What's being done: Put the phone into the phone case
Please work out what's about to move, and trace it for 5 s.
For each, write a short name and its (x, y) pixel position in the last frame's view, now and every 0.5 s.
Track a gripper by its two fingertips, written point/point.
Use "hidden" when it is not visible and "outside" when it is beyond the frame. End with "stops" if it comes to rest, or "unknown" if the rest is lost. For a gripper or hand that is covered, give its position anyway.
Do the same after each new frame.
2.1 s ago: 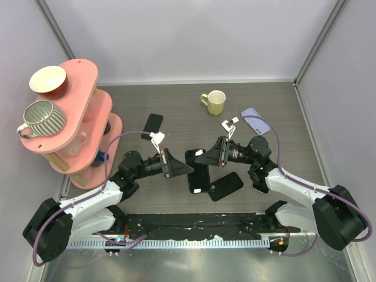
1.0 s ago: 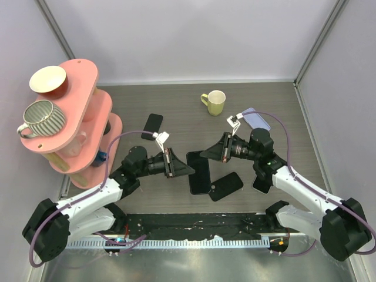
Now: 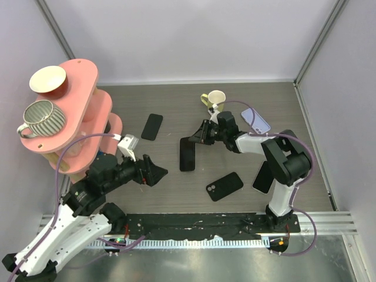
robot's left gripper: (153, 164)/(168, 170) (151, 165)/(166, 172) (152, 166)/(166, 174) (152, 167)/(166, 175) (151, 167)/(165, 176) (153, 168)/(166, 177) (153, 169)/(166, 178) (152, 169)/(165, 178) (151, 168)/(164, 176) (160, 170)/(173, 175) (180, 178)/(193, 177)
robot's right gripper: (190, 140)/(192, 140) (193, 139)/(197, 140) (209, 133)/(218, 137) (253, 146)/(262, 154) (244, 165)/(253, 172) (251, 156)/(267, 164) (263, 159)/(280, 170) (261, 162)/(279, 171) (258, 164)/(274, 172) (251, 160)/(260, 165) (261, 148)/(276, 158)

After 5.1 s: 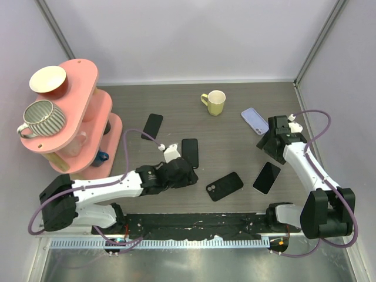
black phone case: (224, 186) (224, 186) (224, 186) (228, 188) (213, 180) (218, 177) stops
silver-edged phone: (267, 178) (267, 178) (267, 178) (267, 178) (267, 178) (267, 178) (267, 178) (265, 177) (258, 172) (248, 167) (244, 167)
robot's left gripper: (185, 180)/(197, 177) (204, 183)/(212, 180) (204, 186)/(209, 184) (209, 186)/(209, 186) (202, 164)/(202, 164) (220, 157)/(220, 160) (211, 131)/(221, 152) (191, 146)/(208, 160) (185, 152)/(203, 163) (180, 151)/(198, 161) (172, 154)/(190, 162)
robot's right gripper: (263, 149)/(278, 159) (265, 152)/(279, 162) (266, 151)/(280, 161) (265, 151)/(279, 161) (262, 151)/(276, 161) (258, 152)/(272, 162) (261, 163)/(275, 175) (262, 169)/(277, 181) (255, 166)/(270, 175) (240, 162)/(256, 166) (236, 163)/(252, 165)

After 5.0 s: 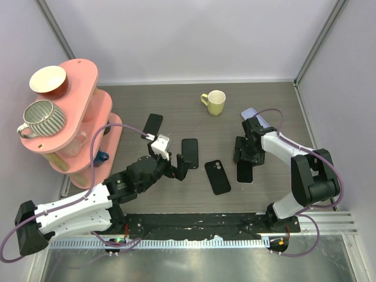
silver-edged phone: (244, 167) (238, 168) (236, 169) (234, 169) (232, 167) (231, 165) stops
robot's left gripper: (172, 153)/(191, 162) (168, 156)/(186, 163) (174, 166)/(191, 167) (193, 172)/(205, 171) (195, 170)/(207, 170) (193, 170)/(205, 170) (186, 170)/(199, 170) (185, 168)/(197, 167) (183, 168)/(195, 167) stops
robot's right gripper: (236, 163)/(253, 165) (230, 163)/(246, 163) (228, 164)/(244, 163) (225, 164)/(241, 163) (226, 163)/(242, 162) (230, 160)/(239, 160) (225, 162)/(243, 160) (223, 166)/(241, 162) (220, 167)/(238, 162) (219, 165)/(234, 160) (219, 164)/(234, 160)

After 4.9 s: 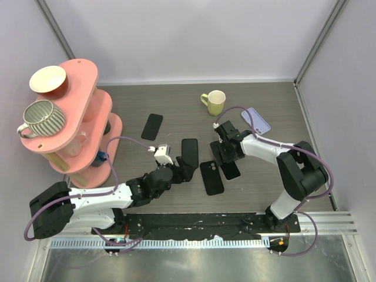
silver-edged phone: (228, 164) (232, 166) (228, 168) (219, 171) (214, 175) (213, 176) (213, 177) (213, 177) (212, 177) (209, 179) (209, 179)
robot's left gripper: (182, 167)/(194, 167) (181, 168)/(193, 167) (180, 168)/(193, 167) (179, 168)/(191, 167) (178, 168)/(190, 167) (177, 168)/(189, 166) (177, 168)/(190, 166) (182, 170)/(193, 169) (184, 170)/(193, 169) (192, 173)/(196, 172) (200, 174)/(203, 174)
robot's right gripper: (219, 164)/(234, 159) (223, 165)/(238, 162) (221, 163)/(237, 161) (210, 169)/(226, 169) (204, 172)/(219, 172) (204, 173)/(220, 171) (203, 173)/(220, 172) (211, 173)/(227, 171) (214, 183)/(221, 183) (214, 179)/(224, 179) (221, 168)/(231, 169)

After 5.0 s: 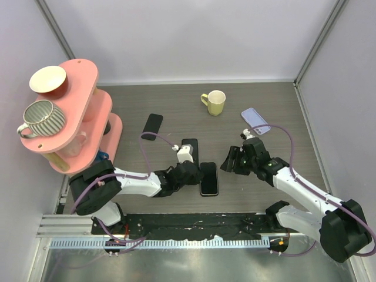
robot's left gripper: (200, 174)/(203, 174) (202, 175)/(204, 175) (201, 175)/(205, 175) (200, 177)/(206, 176) (200, 177)/(205, 177) (204, 177)/(206, 177) (204, 178)/(205, 177) (205, 178)/(206, 177) (204, 178)/(207, 178) (188, 160)/(199, 159) (189, 163)/(199, 164)
robot's right gripper: (221, 167)/(231, 169) (220, 170)/(230, 172) (216, 174)/(226, 175) (216, 175)/(226, 176) (212, 175)/(223, 176) (210, 173)/(220, 174) (210, 170)/(218, 174) (213, 175)/(217, 177) (214, 178)/(216, 178) (210, 173)/(211, 173) (208, 170)/(208, 170)

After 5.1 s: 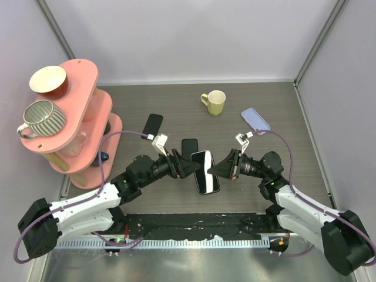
black phone case: (205, 173) (206, 178) (206, 180) (207, 182) (207, 182) (209, 189) (209, 189) (209, 190) (207, 184) (209, 179) (208, 183)
silver-edged phone: (205, 172) (206, 178) (206, 180) (207, 182) (207, 182) (209, 189) (209, 189) (209, 190) (207, 184) (209, 179) (208, 183)
robot's left gripper: (191, 162)/(200, 164) (198, 162)/(199, 162) (199, 166)/(200, 167) (201, 167)/(202, 168) (201, 169)/(202, 170) (204, 176)/(205, 178) (205, 176)/(205, 178) (204, 177)/(204, 179) (202, 174)/(205, 178) (209, 179)/(209, 179) (208, 182)/(208, 183)
robot's right gripper: (208, 171)/(208, 170) (208, 176)/(207, 175) (207, 174)/(206, 172) (206, 172)/(206, 171) (206, 173)/(206, 172) (205, 167)/(205, 167) (206, 169)/(206, 167) (206, 171)/(206, 170) (205, 163)/(206, 163) (204, 157)/(206, 156) (206, 164)/(206, 163)

